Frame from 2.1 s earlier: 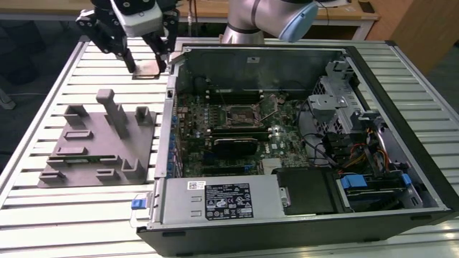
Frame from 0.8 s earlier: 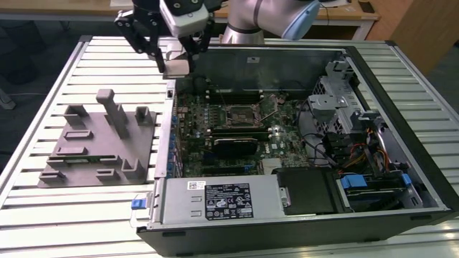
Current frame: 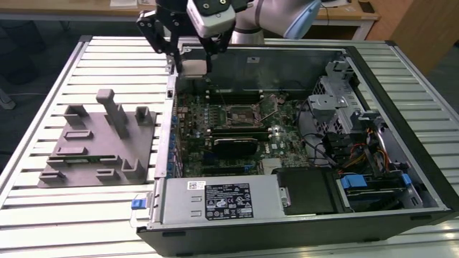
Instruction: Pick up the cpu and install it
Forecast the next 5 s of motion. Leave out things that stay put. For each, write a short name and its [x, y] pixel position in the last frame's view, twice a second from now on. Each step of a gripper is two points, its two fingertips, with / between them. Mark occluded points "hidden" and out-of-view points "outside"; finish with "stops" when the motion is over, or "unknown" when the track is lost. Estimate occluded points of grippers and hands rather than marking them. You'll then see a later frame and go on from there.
silver square CPU: [194, 68] [203, 68] [210, 69] [215, 72] [220, 75] [226, 80] [234, 83] [241, 86] [246, 89] stops
gripper: [208, 69]/[183, 69] [217, 69]/[192, 69] [224, 70]/[199, 70] [228, 73]/[204, 73] [233, 77]/[209, 77] [238, 81]/[214, 81] [246, 84]/[222, 85] [252, 87]/[230, 88] [257, 90]/[235, 90] stops

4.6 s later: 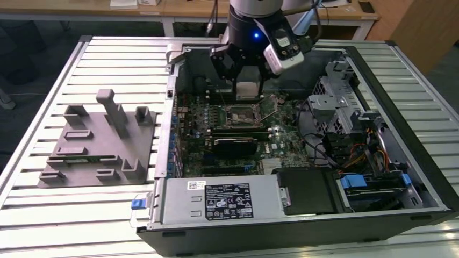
silver square CPU: [247, 90] [247, 90] [246, 91] [245, 92] [244, 93] [243, 95] [242, 96] stops
gripper: [258, 91]/[236, 91] [257, 91]/[236, 91] [255, 91]/[235, 91] [254, 92]/[234, 92] [253, 93]/[234, 94] [252, 95]/[233, 95] [251, 96]/[232, 96] stops

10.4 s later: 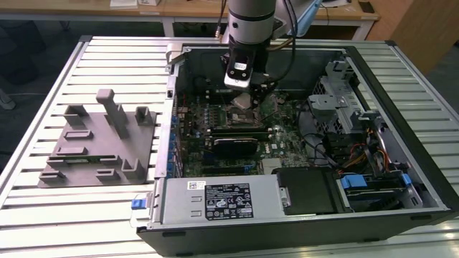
gripper: [253, 107]/[239, 97] [253, 108]/[240, 97] [252, 109]/[241, 97] [252, 109]/[242, 97] [251, 110]/[243, 98] [250, 111]/[244, 98] [249, 112]/[244, 98] stops

